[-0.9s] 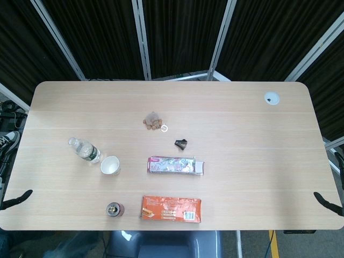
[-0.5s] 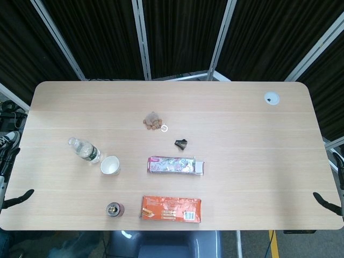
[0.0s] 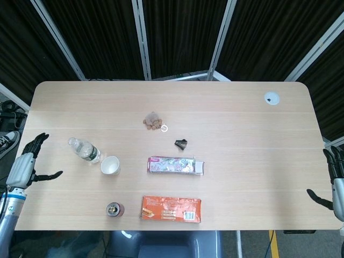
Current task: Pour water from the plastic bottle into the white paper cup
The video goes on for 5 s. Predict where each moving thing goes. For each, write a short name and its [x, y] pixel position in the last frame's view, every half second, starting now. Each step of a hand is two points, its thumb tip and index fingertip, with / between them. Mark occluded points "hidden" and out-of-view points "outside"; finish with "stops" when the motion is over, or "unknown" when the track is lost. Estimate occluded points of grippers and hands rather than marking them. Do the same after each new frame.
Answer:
clear plastic water bottle: [85, 150] [85, 150] [86, 150] [88, 150] [90, 148] [85, 136] [70, 136] [71, 148] [80, 149] [80, 146] [79, 144]
left robot hand: [62, 171]/[45, 133] [78, 165]/[66, 131] [91, 161]/[82, 129] [98, 159]/[91, 129] [101, 152]/[98, 134] [96, 141]/[96, 134] [78, 143]/[78, 131] [73, 157]/[79, 140] [79, 157]/[89, 142] [80, 156]/[91, 141] [79, 154]/[91, 139]
right robot hand: [307, 190]/[324, 149] [307, 188]/[323, 148] [308, 187]/[323, 148] [309, 187]/[323, 148] [308, 187]/[321, 148] [306, 188]/[320, 149] [307, 188]/[321, 149] [311, 189]/[326, 150] [313, 189]/[329, 150] stops

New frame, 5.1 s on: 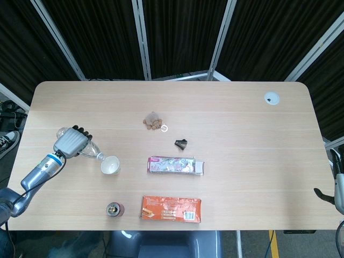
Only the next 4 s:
clear plastic water bottle: [79, 144] [80, 141] [82, 141] [83, 142] [83, 132] [87, 128] [90, 137] [94, 142] [96, 144]
left robot hand: [79, 154]/[91, 139] [80, 151]/[92, 136] [82, 151]/[94, 136] [82, 151]/[93, 135] [90, 138]/[93, 128] [97, 130]/[97, 124] [100, 137]/[101, 132] [105, 145]/[102, 134] [105, 147]/[100, 127]
right robot hand: [314, 189]/[331, 149] [314, 188]/[331, 149] [314, 188]/[330, 149] [313, 188]/[330, 149] [312, 188]/[327, 149] [311, 188]/[326, 149] stops

